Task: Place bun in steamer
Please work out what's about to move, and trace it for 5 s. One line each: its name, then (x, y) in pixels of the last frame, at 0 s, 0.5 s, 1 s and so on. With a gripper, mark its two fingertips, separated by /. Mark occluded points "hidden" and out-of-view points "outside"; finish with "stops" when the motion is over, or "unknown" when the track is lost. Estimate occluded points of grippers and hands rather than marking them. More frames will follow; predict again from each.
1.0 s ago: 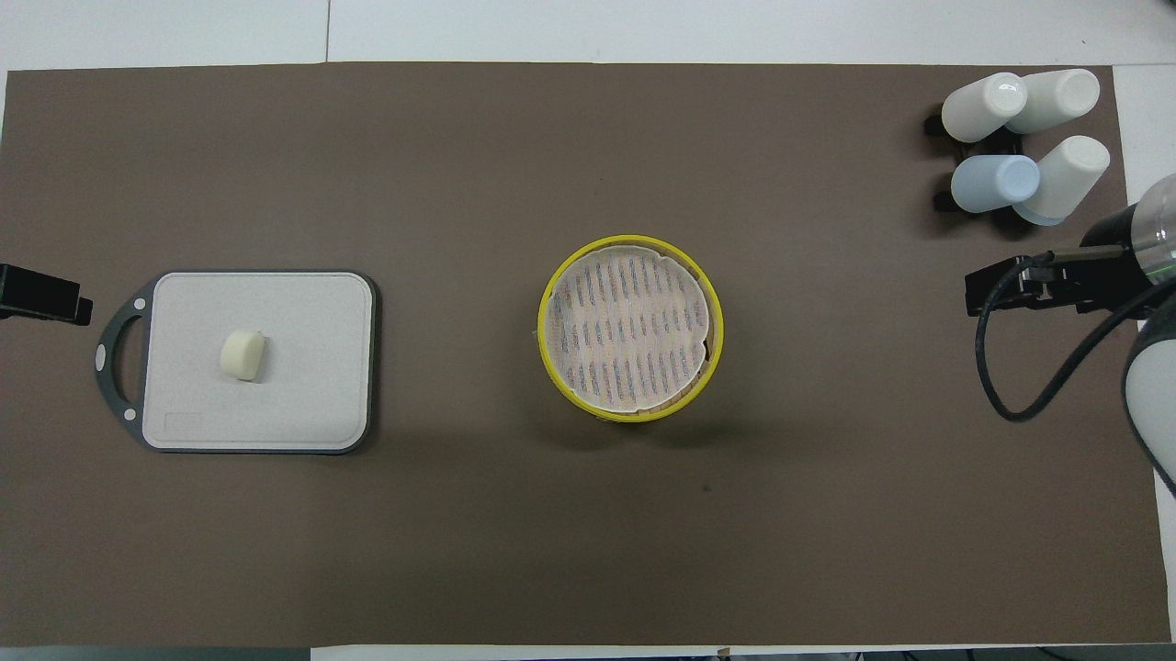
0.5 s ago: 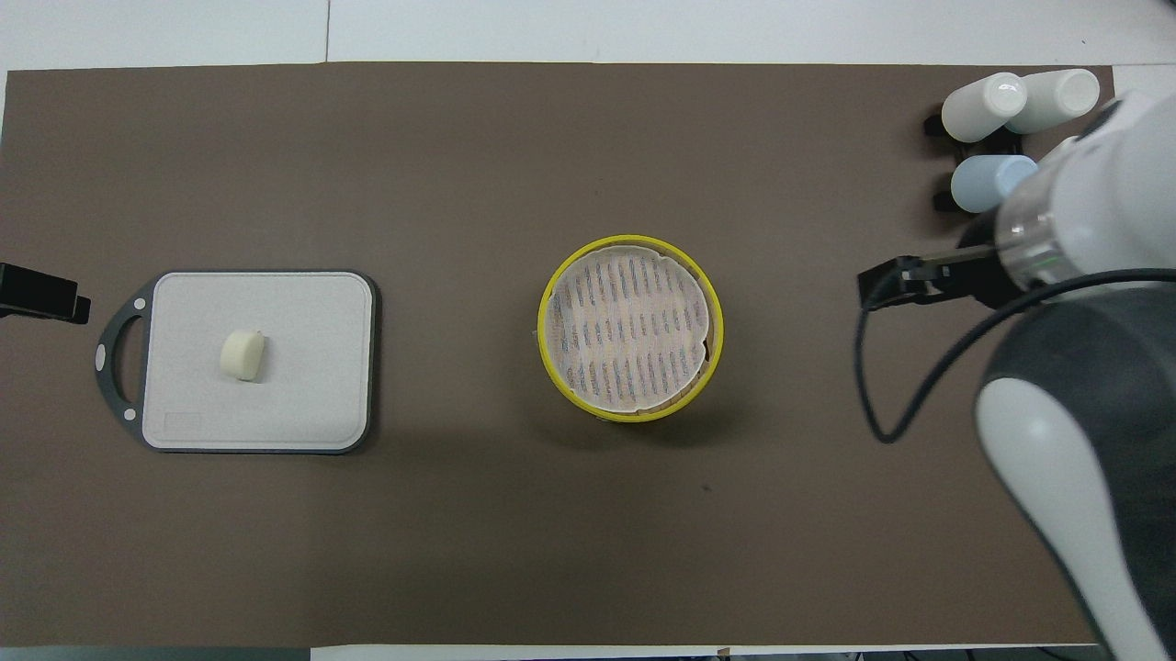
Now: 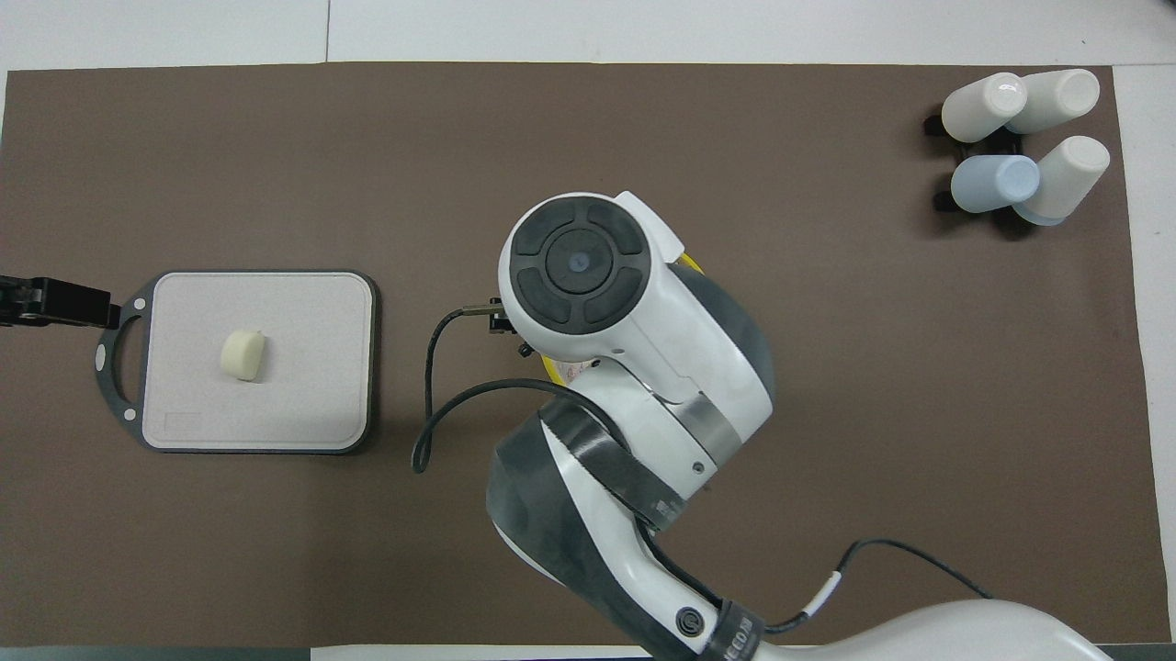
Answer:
small white bun: (242, 354) (242, 354) (242, 354) (242, 354) (280, 321) (336, 272) hidden hidden (606, 329) hidden hidden
yellow-rimmed steamer lid: (630, 327) (630, 327) (630, 327) hidden (1040, 276) (1036, 286) (1038, 288) (1036, 287) (915, 287) (700, 307) (637, 322)
robot's left gripper: (108, 318)/(8, 317) (204, 355)/(131, 342) (250, 348)/(185, 334) (254, 351)/(218, 343) (257, 337)/(238, 334) (457, 245)/(435, 251) (615, 314)/(594, 318) (627, 313)/(576, 324) (437, 285)/(356, 306) (148, 310)/(54, 319) (109, 343)/(11, 344)
robot's right gripper: (619, 322)/(535, 323) (575, 360)/(502, 365) (559, 366)/(537, 368) (738, 288)/(730, 290) (975, 295)/(967, 298) (960, 313)/(952, 316) (967, 318)/(959, 321) (968, 317)/(960, 320) (849, 302)/(841, 304) (585, 338)/(577, 339) (552, 339)/(546, 340)

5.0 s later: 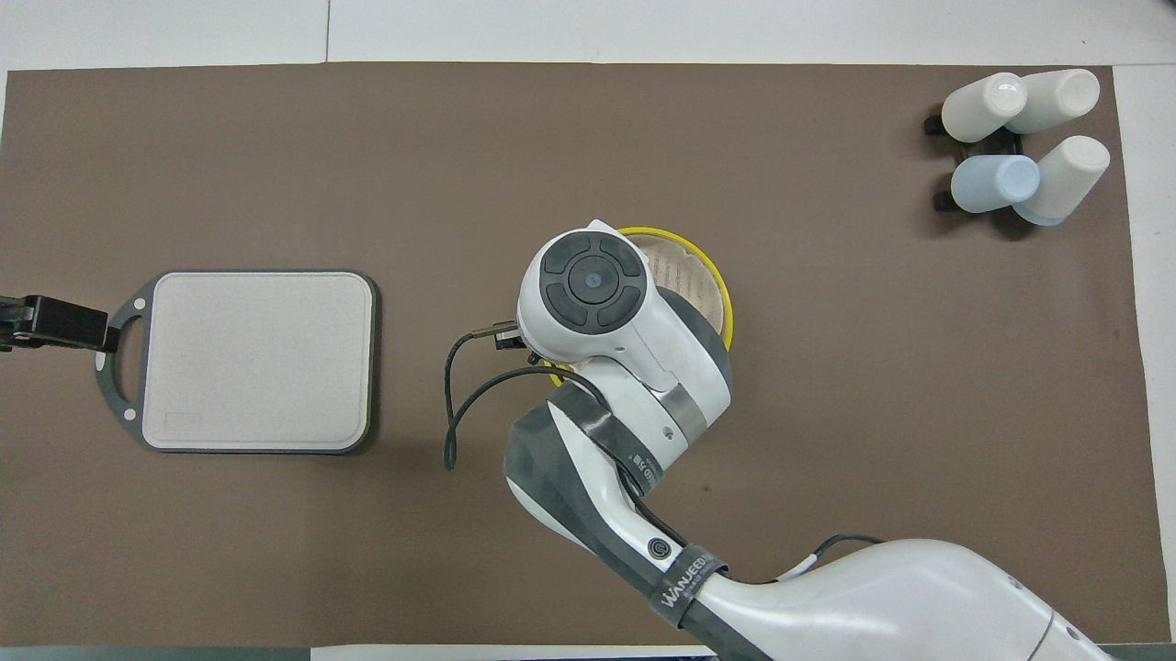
robot's left gripper: (111, 342)/(12, 343) (110, 343)/(12, 343) (112, 331)/(14, 331) (106, 322)/(6, 322) (108, 316)/(7, 314) (109, 313)/(9, 311) (111, 311)/(11, 309) (118, 313)/(19, 311) stops
robot's right gripper: (554, 337)/(547, 338) (543, 345)/(536, 346) (553, 347)/(538, 349) (657, 282)/(579, 288) (896, 269)/(802, 273) (931, 260)/(838, 260) (930, 295)/(835, 297) (978, 300)/(883, 313) (976, 287)/(881, 299) (976, 287)/(881, 299) (995, 280)/(899, 289)

